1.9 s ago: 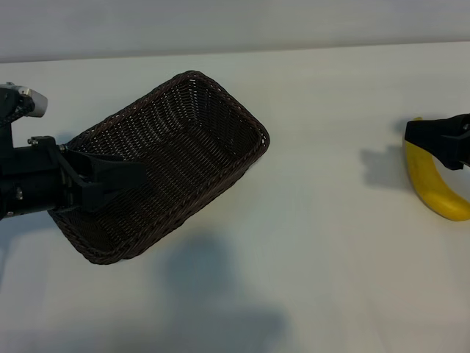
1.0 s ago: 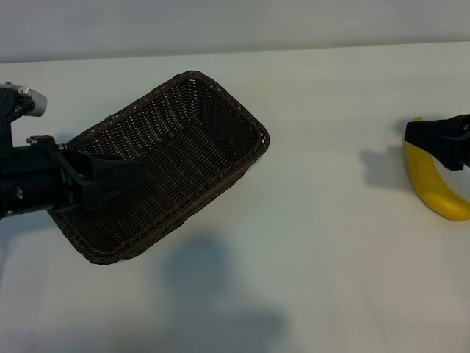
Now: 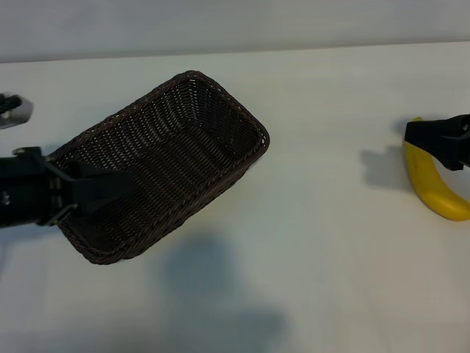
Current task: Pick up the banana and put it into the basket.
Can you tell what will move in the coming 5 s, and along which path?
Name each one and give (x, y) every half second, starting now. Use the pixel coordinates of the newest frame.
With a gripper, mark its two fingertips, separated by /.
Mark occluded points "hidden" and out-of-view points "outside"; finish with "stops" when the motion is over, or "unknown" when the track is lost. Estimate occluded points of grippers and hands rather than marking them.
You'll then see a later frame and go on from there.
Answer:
dark brown wicker basket: (153, 168) (153, 168) (153, 168) (153, 168) (153, 168) (153, 168) (153, 168) (159, 169) (166, 171) (177, 171) (208, 167)
robot's left gripper: (105, 182)/(128, 181) (28, 226)/(61, 218) (7, 221)/(42, 209) (27, 218)/(59, 203) (49, 218)/(78, 203) (51, 222)/(80, 208) (54, 223)/(81, 208) (62, 213)/(70, 208) (62, 212)/(70, 207) (82, 166)/(90, 163) (110, 161)/(117, 159)

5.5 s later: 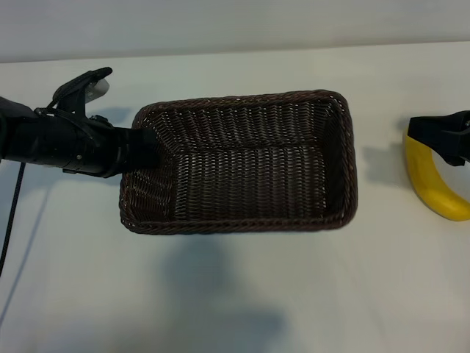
dark brown wicker basket: (239, 163) (229, 166) (229, 167) (228, 167) (229, 172) stops
robot's left gripper: (148, 161)/(155, 158) (140, 165)/(147, 163) (139, 166)/(147, 164) (139, 166)/(147, 164) (137, 166)/(152, 161) (136, 170)/(157, 162) (133, 174)/(155, 166) (120, 177)/(141, 168) (110, 148)/(132, 140) (80, 176)/(106, 171) (2, 189)/(35, 189)

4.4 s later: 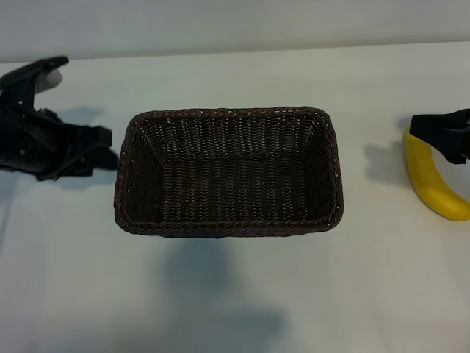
robot's left gripper: (90, 166)/(115, 161) (11, 188)/(43, 187) outside/(27, 212) outside/(2, 261) outside outside outside outside outside stops
robot's right gripper: (416, 125)/(440, 125) (416, 125)/(440, 125) (417, 125)/(440, 125) (417, 125)/(441, 125) (417, 125)/(441, 125) (417, 125)/(441, 125) (417, 125)/(441, 125) (417, 125)/(441, 125) (419, 127)/(444, 126) (433, 132)/(461, 131) (426, 147)/(452, 146)

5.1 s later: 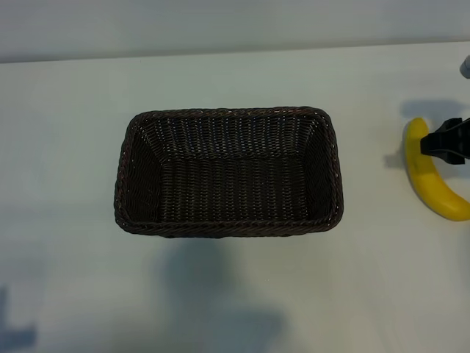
yellow banana: (431, 180) (431, 180) (431, 180) (431, 180) (429, 175) (428, 175) (427, 175) (427, 172) (429, 150) (436, 128) (412, 121)
robot's right gripper: (425, 147)/(451, 146) (429, 155)/(457, 152) (419, 157)/(450, 150) (425, 159)/(456, 152) (418, 169)/(449, 163) (409, 177)/(438, 171) (413, 176)/(435, 171) (413, 175)/(436, 171) (415, 150)/(437, 144) (421, 131)/(444, 124) (397, 131)/(417, 117)

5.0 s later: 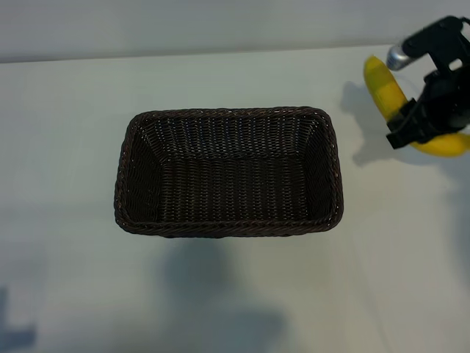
yellow banana: (410, 121) (363, 100) (303, 119) (255, 143) (233, 166) (232, 173) (232, 174) (240, 183) stops
robot's right gripper: (394, 128)/(415, 114) (345, 111)/(363, 92) (295, 134)/(308, 111) (250, 161)/(260, 133) (232, 184)/(239, 157) (234, 193)/(241, 167) (232, 192)/(240, 167) (231, 193)/(240, 165) (228, 181)/(237, 151) (236, 158)/(247, 128) (312, 111)/(331, 89)

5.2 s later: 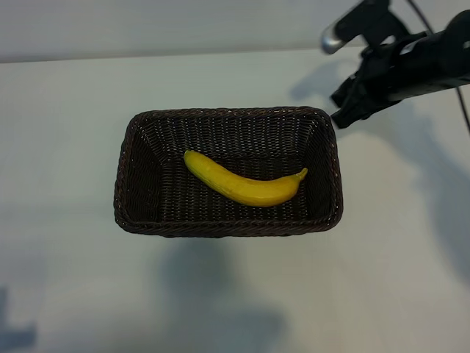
robot's right gripper: (336, 101)/(357, 82) (406, 94)/(432, 84) (456, 115)/outside outside outside outside outside outside outside outside outside

